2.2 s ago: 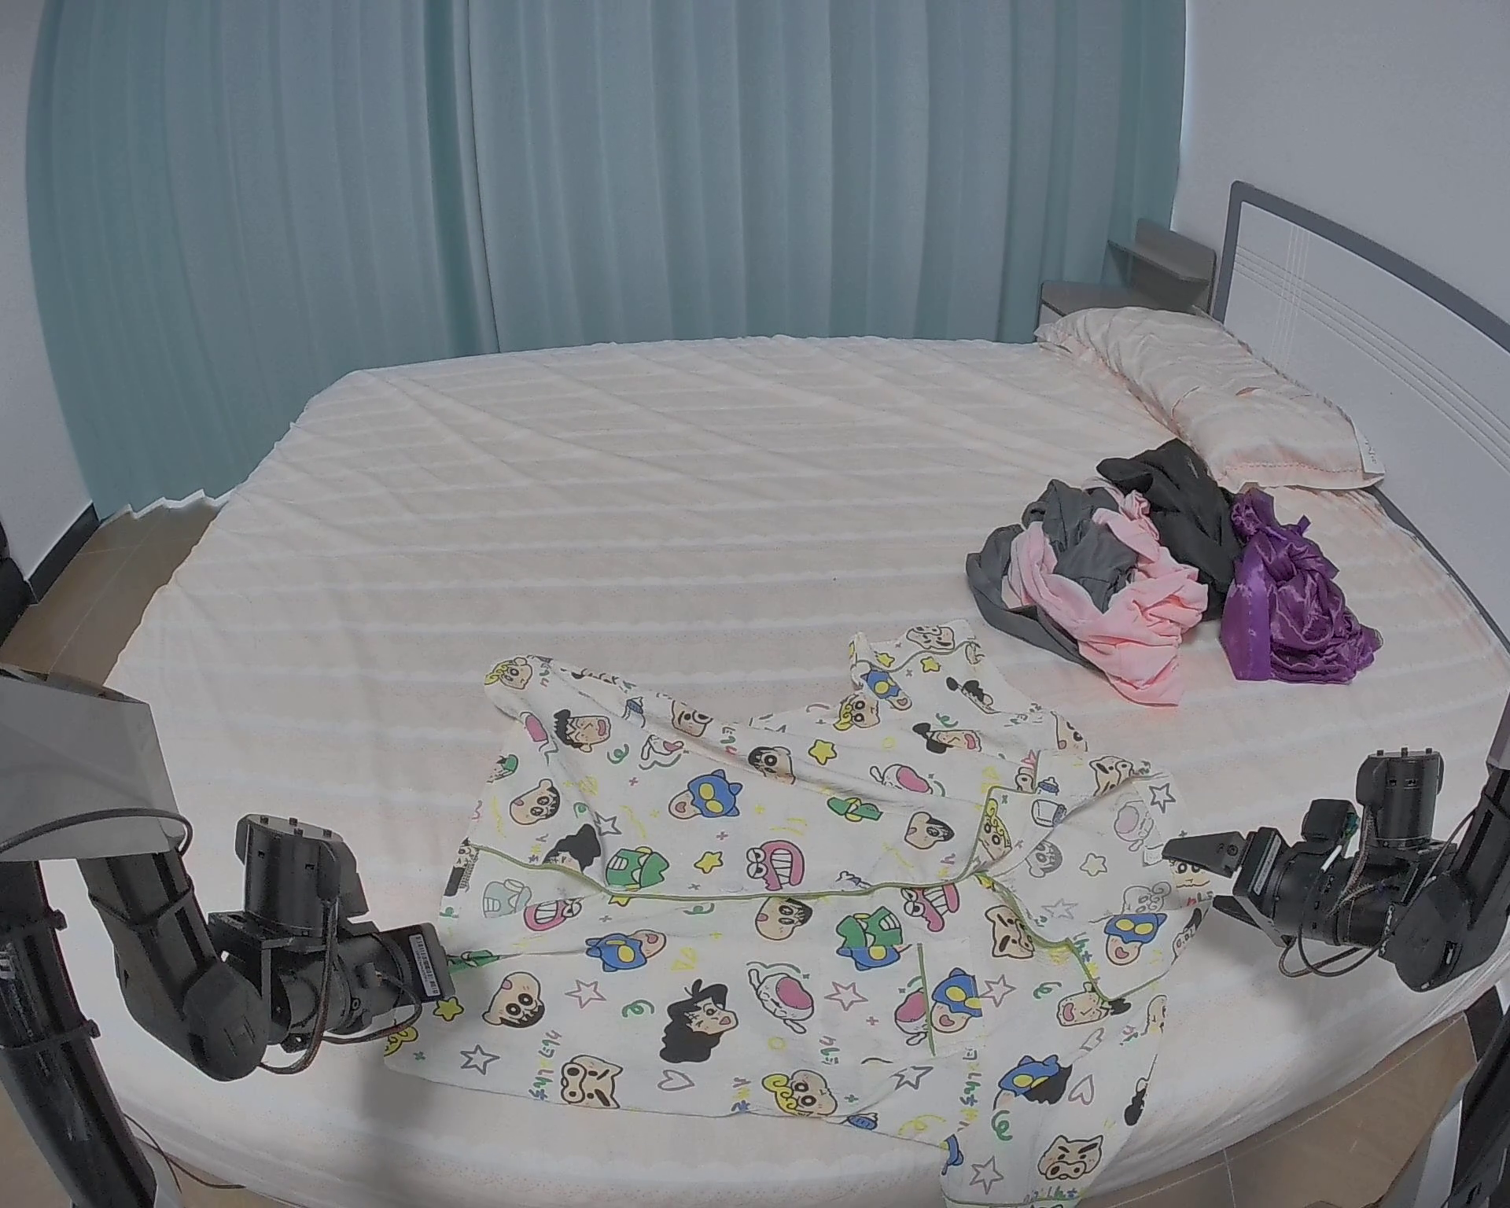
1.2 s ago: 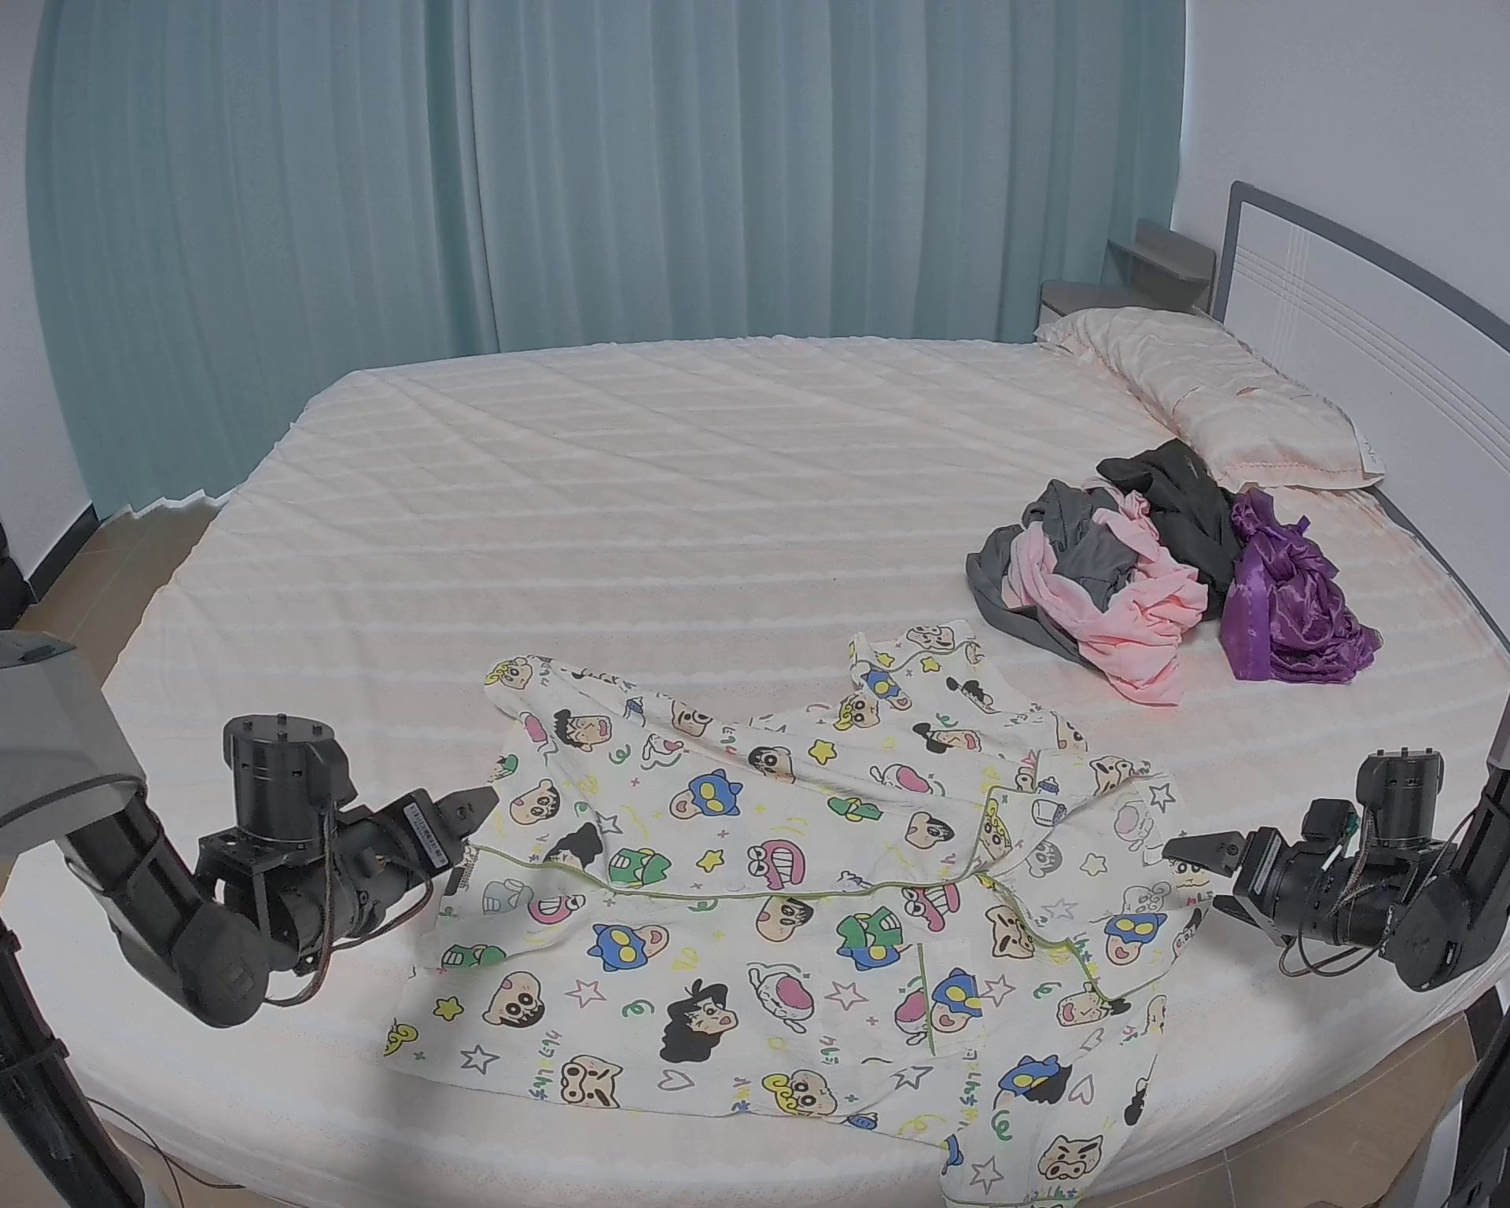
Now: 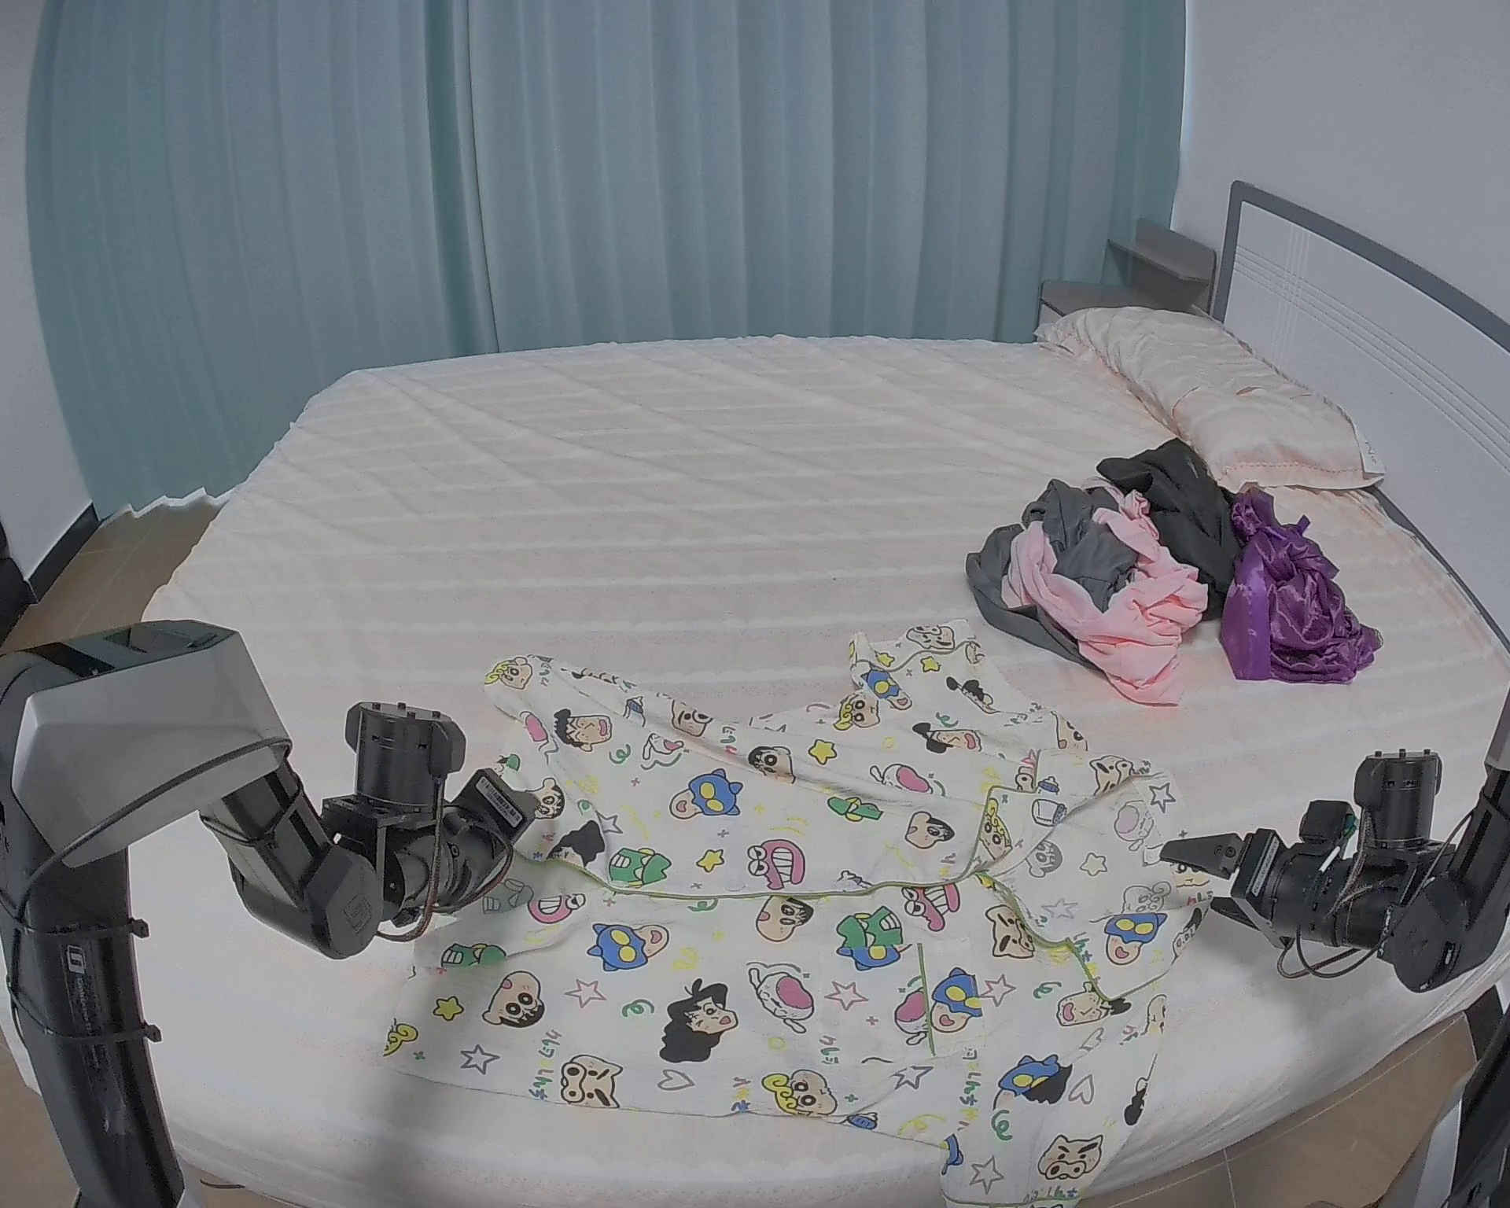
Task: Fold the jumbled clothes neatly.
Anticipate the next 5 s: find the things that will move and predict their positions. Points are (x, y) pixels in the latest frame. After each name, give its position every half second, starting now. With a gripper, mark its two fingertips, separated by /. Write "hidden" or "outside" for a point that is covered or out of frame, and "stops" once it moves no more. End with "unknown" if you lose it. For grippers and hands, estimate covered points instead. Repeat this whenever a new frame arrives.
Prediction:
white cartoon-print pajama shirt: (816, 906) (815, 906) (814, 906) (812, 906) (812, 912) (797, 948) (781, 967) (774, 961) (774, 930) (774, 923) (774, 958)
robot's left gripper: (500, 846)/(535, 803) (478, 847)/(482, 843) (456, 878)/(460, 874) (423, 923)/(481, 859) (422, 890)/(485, 804) (424, 896)/(485, 810) (424, 908)/(484, 820) stops
robot's right gripper: (1168, 850)/(1216, 901) (1168, 849)/(1216, 900) (1168, 849)/(1217, 900) (1168, 848)/(1217, 899) (1174, 835)/(1223, 886) (1166, 837)/(1214, 886) (1106, 762)/(1163, 810) (1014, 731)/(1080, 780) (975, 691)/(1047, 740) (958, 677)/(1033, 725) (948, 682)/(1025, 722)

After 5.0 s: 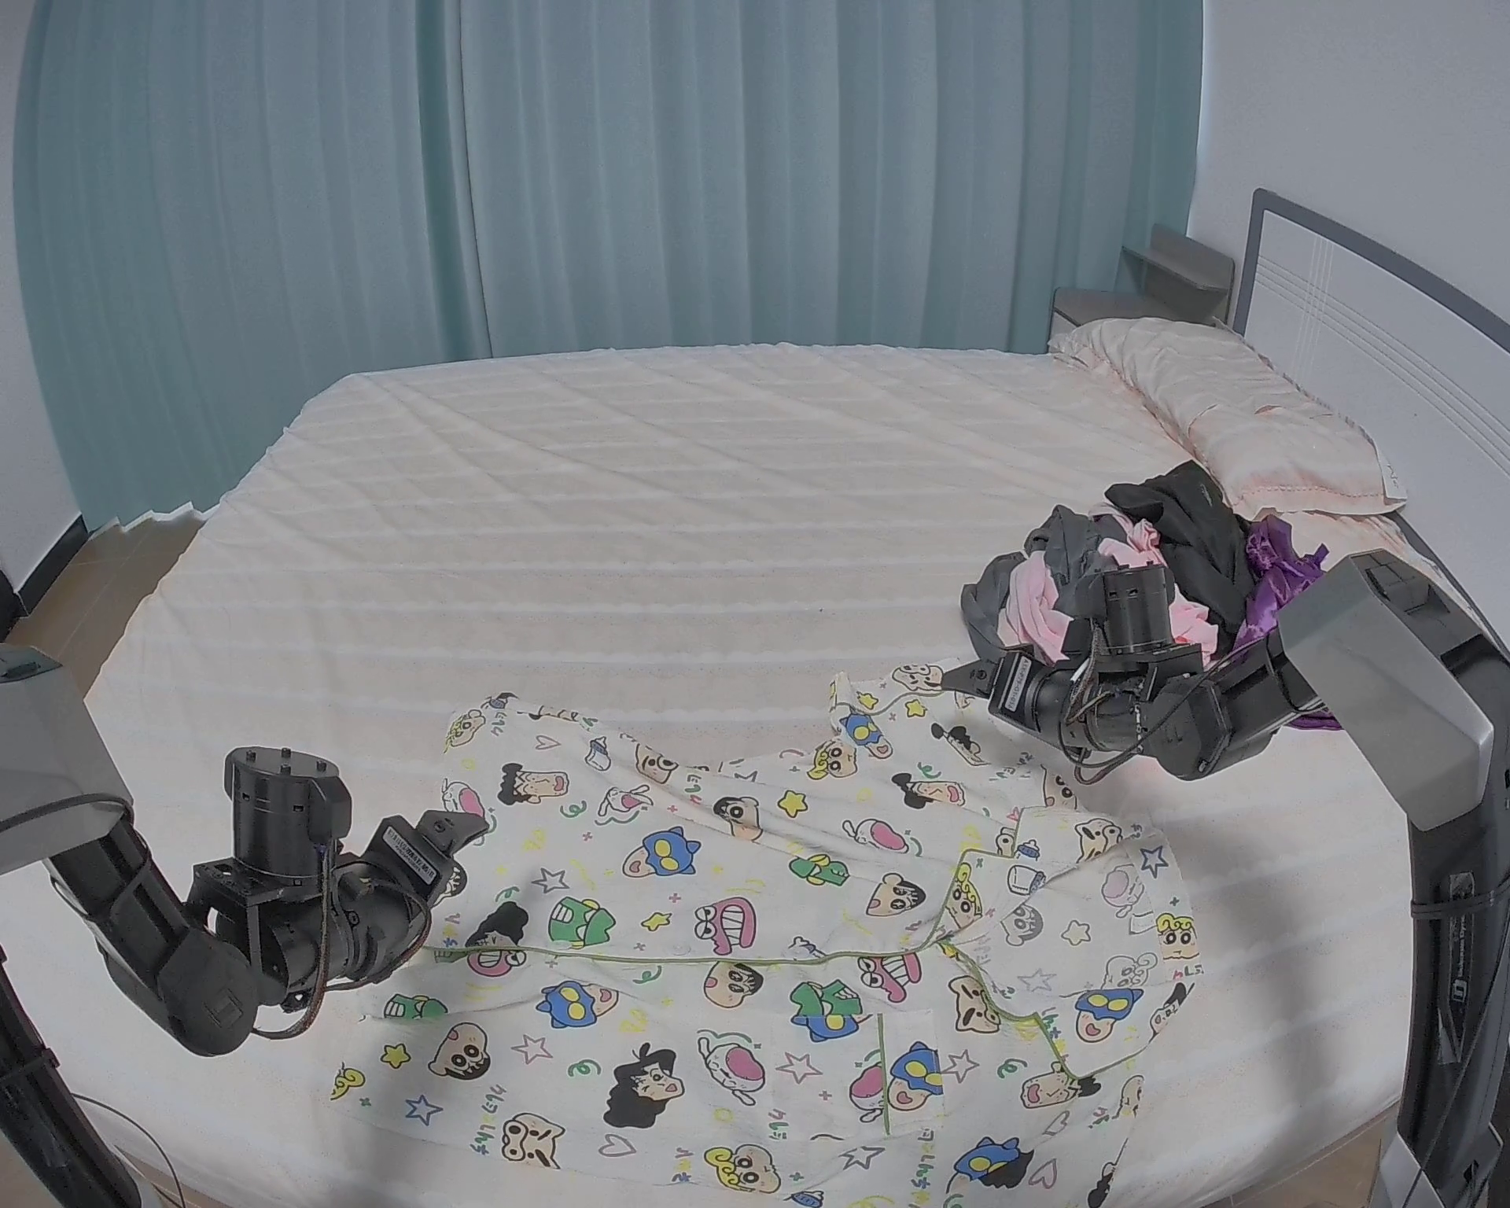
white cartoon-print pajama shirt: (774, 958) (774, 956) (779, 949) (786, 937) (786, 937) (786, 937) (786, 937) (793, 937) (800, 938) (807, 939) (821, 939)
robot's right gripper: (948, 682)/(1025, 722) (956, 708)/(975, 717) (1024, 670)/(1027, 672) (1058, 642)/(1061, 645) (1035, 624)/(1101, 673) (1043, 695)/(1117, 733) (1091, 765)/(1160, 800) (1109, 867)/(1177, 890) (1148, 896)/(1151, 897) (1209, 891)/(1213, 893) (1227, 890)/(1235, 894)

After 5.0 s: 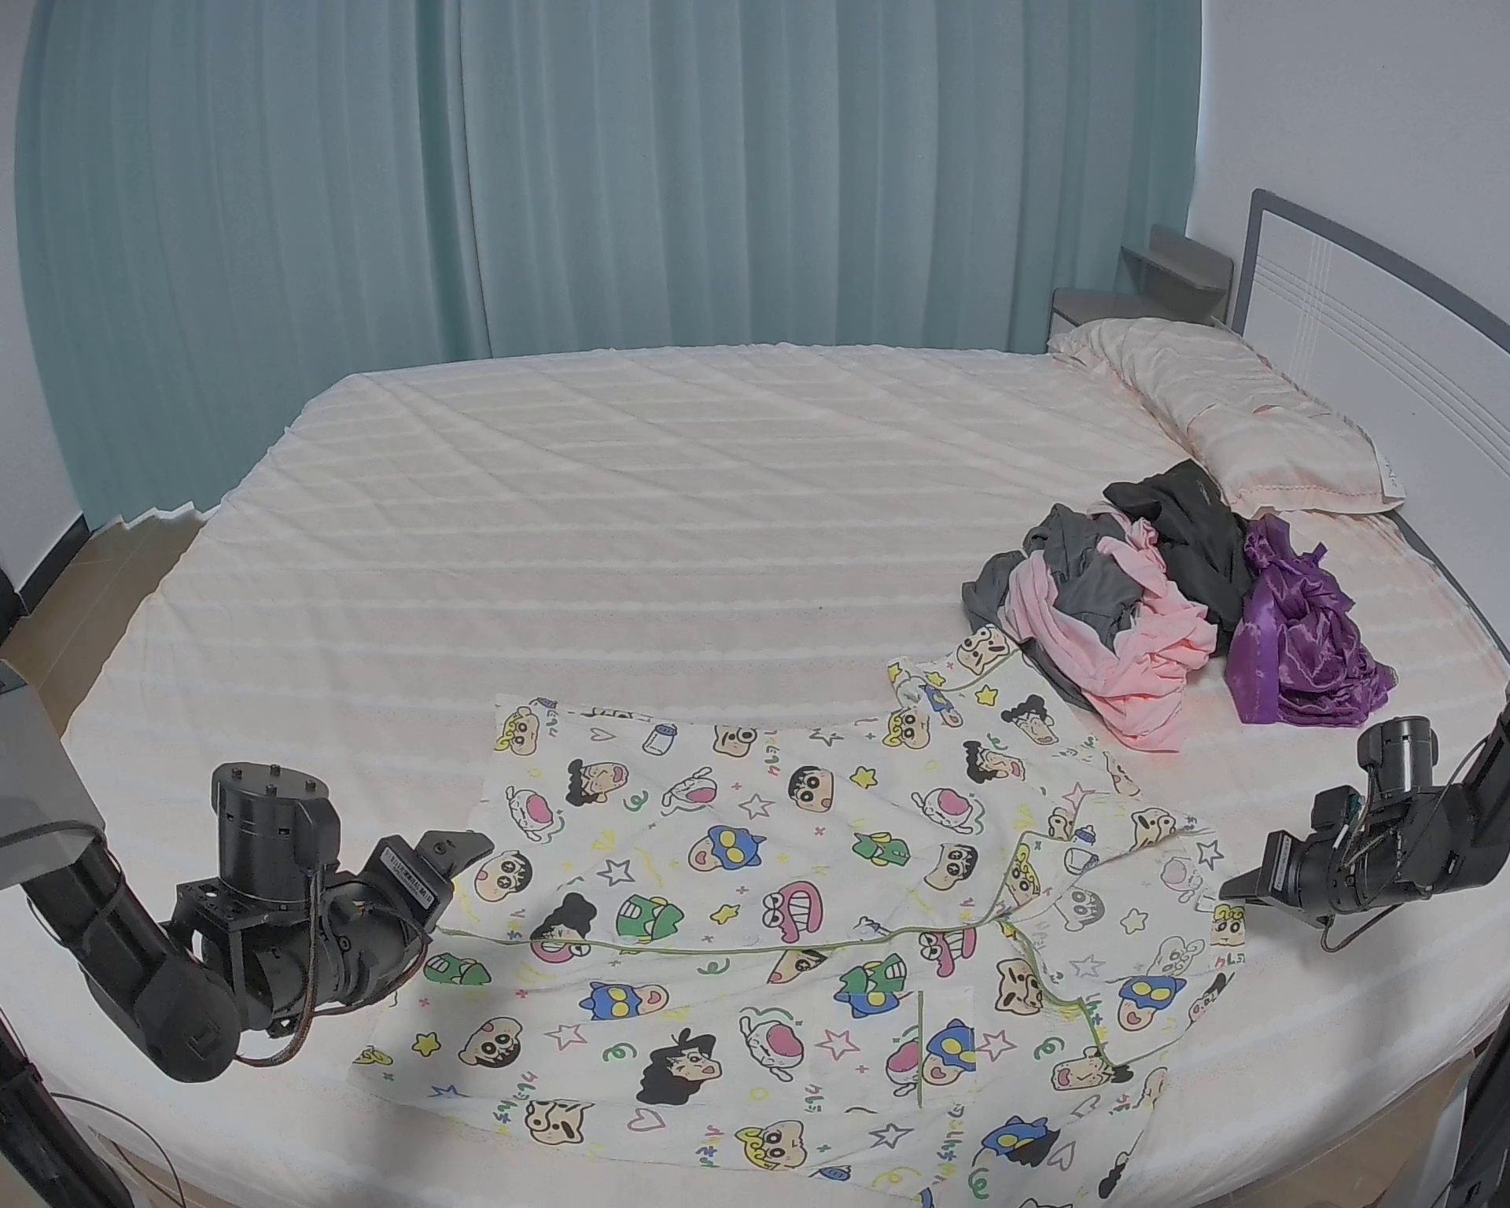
white cartoon-print pajama shirt: (821, 939) (821, 939) (816, 875) (818, 853) (819, 845) (819, 845) (816, 845) (814, 852) (807, 871) stops
robot's left gripper: (425, 935)/(487, 847) (425, 945)/(491, 860) (430, 999)/(505, 924) (411, 1015)/(492, 949) (407, 991)/(456, 944) (417, 974)/(422, 970) (410, 983)/(415, 980) (415, 1027)/(420, 1024) (407, 1072)/(413, 1070) (372, 1092)/(453, 1071) (359, 958)/(454, 912)
robot's right gripper: (1227, 890)/(1235, 894) (1203, 897)/(1264, 928) (1192, 933)/(1252, 972) (1173, 971)/(1236, 1002) (1144, 1008)/(1211, 1031) (1069, 989)/(1142, 1014) (1071, 1016)/(1092, 1023) (1116, 1010)/(1120, 1012) (1142, 1029)/(1146, 1029) (1136, 1034)/(1165, 1037) (1111, 1024)/(1188, 1034)

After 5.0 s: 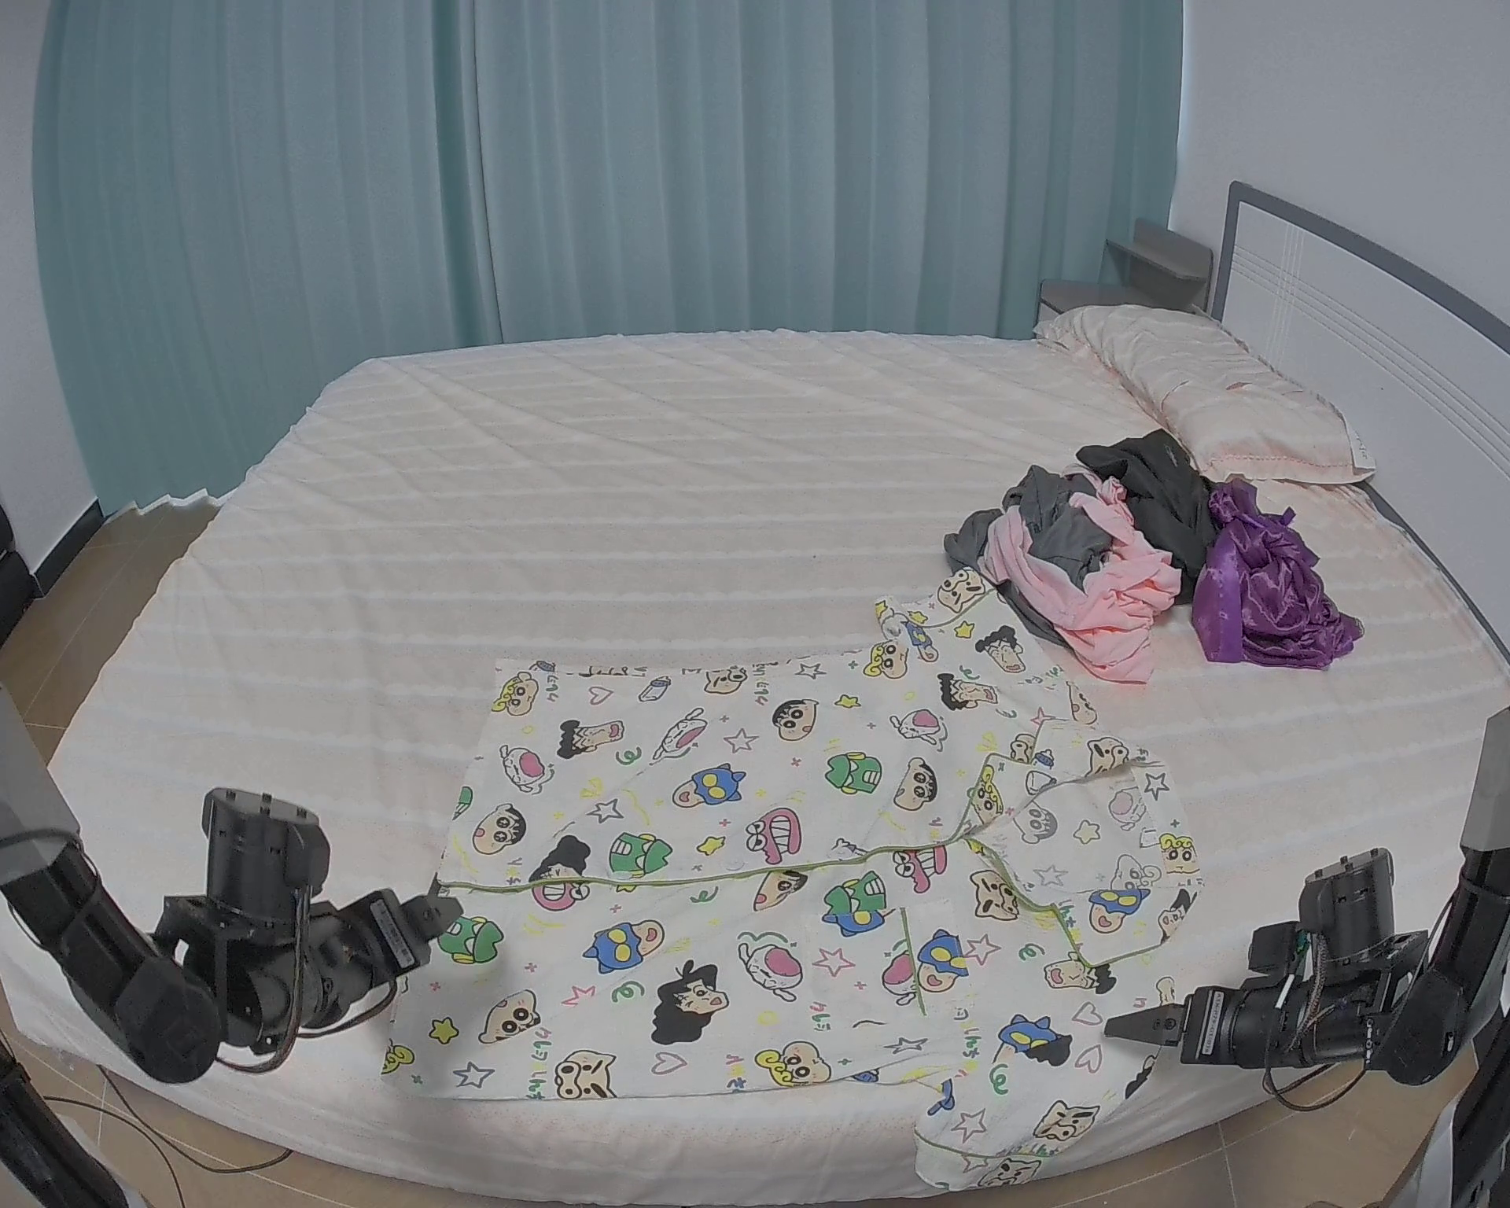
robot's left gripper: (359, 958)/(454, 912) (399, 911)/(493, 865) (482, 925)/(488, 923) (537, 991)/(543, 990) (542, 1025)/(585, 1020) (506, 1011)/(627, 988) (470, 998)/(584, 958) (471, 997)/(576, 949) (512, 955)/(520, 951) (436, 866)/(441, 862) (432, 850)/(437, 846)

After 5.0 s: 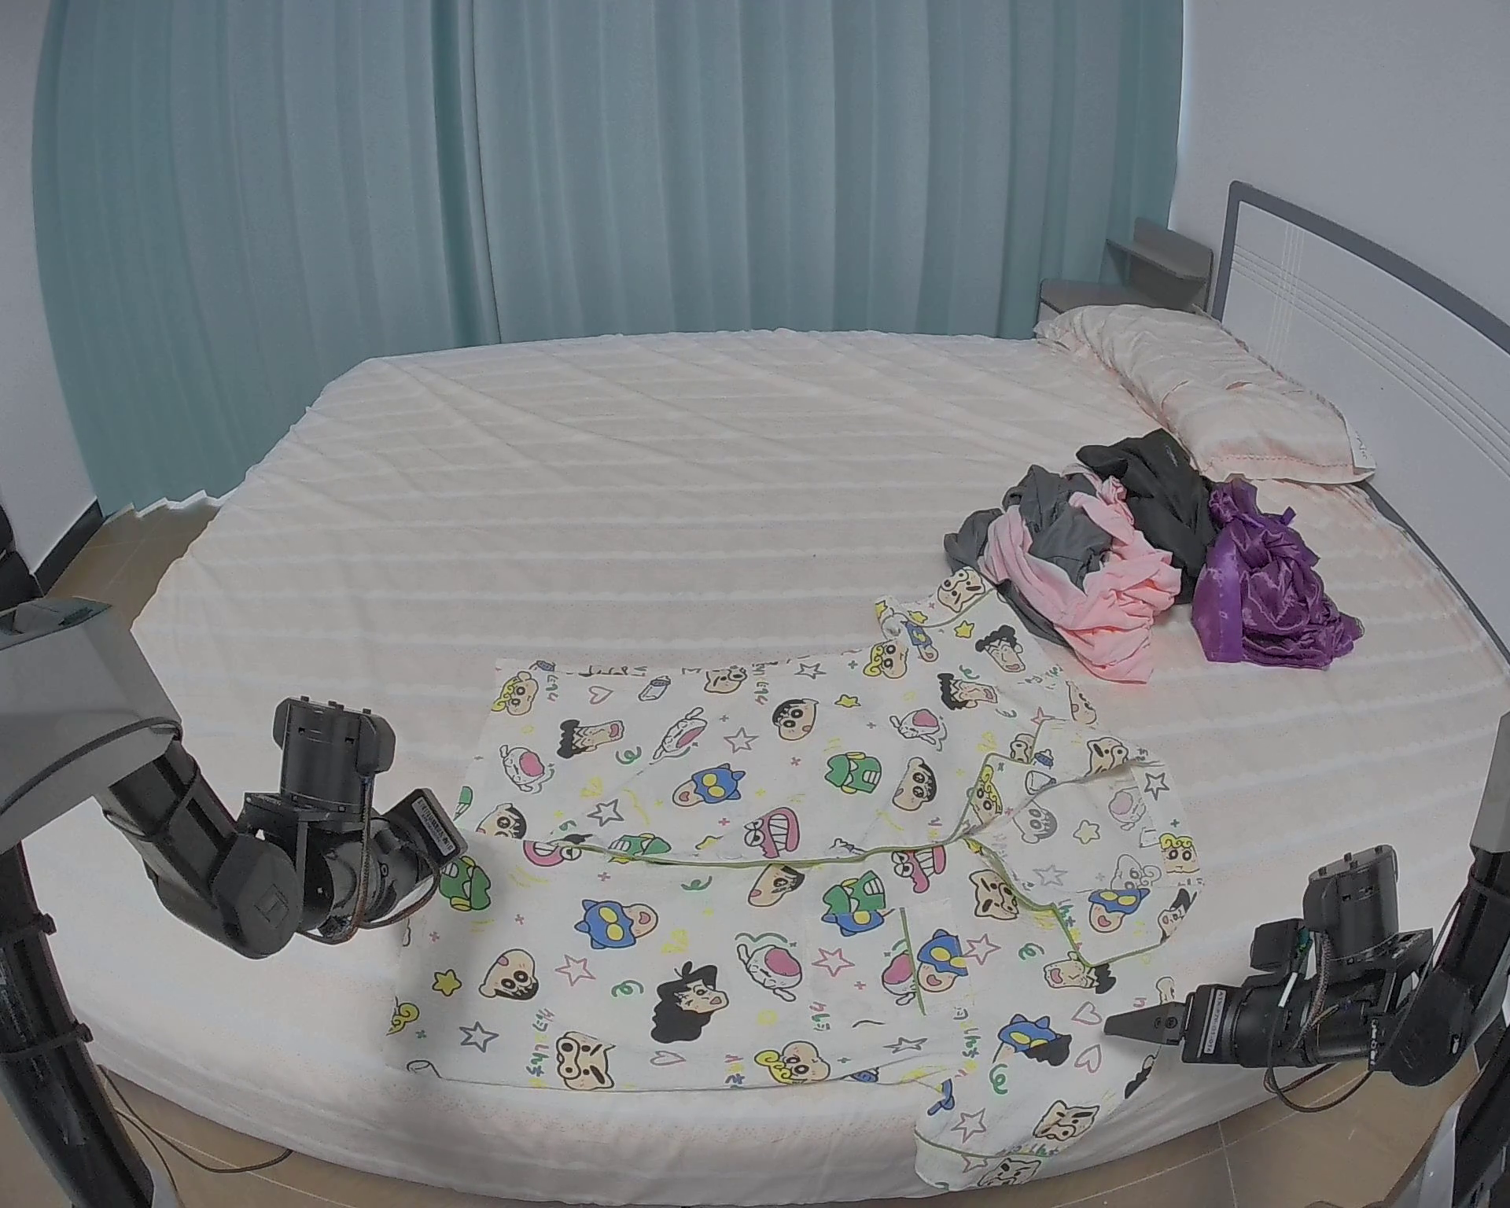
white cartoon-print pajama shirt: (807, 871) (807, 867) (807, 866) (807, 866) (806, 847) (805, 816) (803, 811) (800, 809) (797, 807) (797, 793) (800, 786)
robot's left gripper: (432, 850)/(437, 846) (442, 839)/(446, 836) (411, 859)/(465, 816) (367, 888)/(445, 824) (352, 951)/(434, 891) (382, 993)/(465, 931) (426, 966)/(469, 928) (430, 938)/(434, 934) (409, 916)/(414, 911) (410, 912)/(415, 908) (421, 910)/(425, 905)
robot's right gripper: (1111, 1023)/(1188, 1032) (1111, 1023)/(1188, 1032) (1111, 1025)/(1188, 1034) (1110, 1030)/(1191, 1037) (1107, 1034)/(1188, 1042) (1105, 1036)/(1187, 1043) (1102, 1039)/(1184, 1045) (1077, 1010)/(1160, 1015) (1053, 956)/(1117, 963) (1083, 860)/(1088, 861) (1054, 819)/(1128, 843)

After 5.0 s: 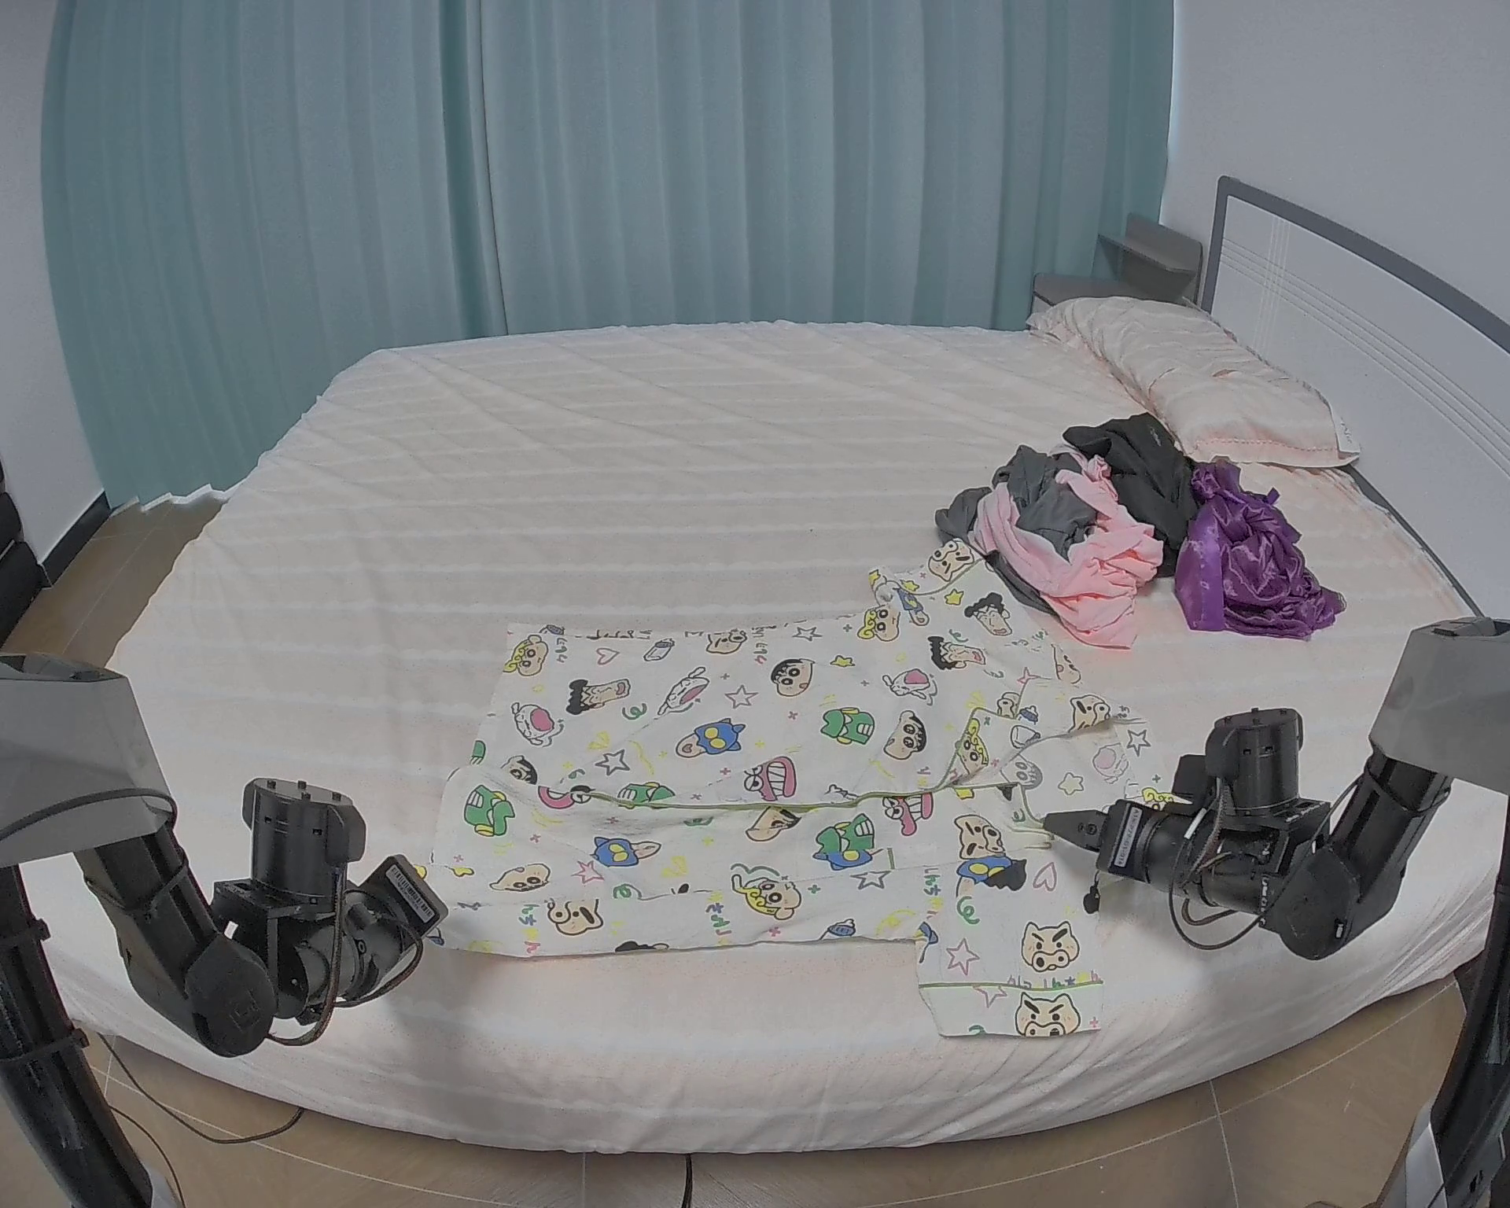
white cartoon-print pajama shirt: (800, 786) (800, 786) (800, 787) (800, 788) (801, 805) (800, 823) (801, 855) (805, 873) (805, 861) (806, 840) (809, 805)
robot's left gripper: (421, 910)/(425, 905) (423, 918)/(428, 913) (426, 923)/(431, 918) (425, 921)/(429, 917) (429, 932)/(433, 928) (405, 978)/(411, 976) (429, 1047)/(436, 1046) (438, 1099)/(446, 1099) (441, 1047)/(448, 1046) (451, 913)/(457, 910) (462, 841)/(467, 837)
robot's right gripper: (1054, 819)/(1128, 843) (1113, 841)/(1188, 872) (1041, 973)/(1123, 990) (1021, 986)/(1097, 1004) (1094, 1024)/(1099, 1025) (1135, 1049)/(1140, 1050) (1177, 1089)/(1182, 1089) (1198, 1109)/(1204, 1108) (1200, 1076)/(1205, 1075) (1181, 912)/(1186, 913) (1122, 773)/(1127, 776)

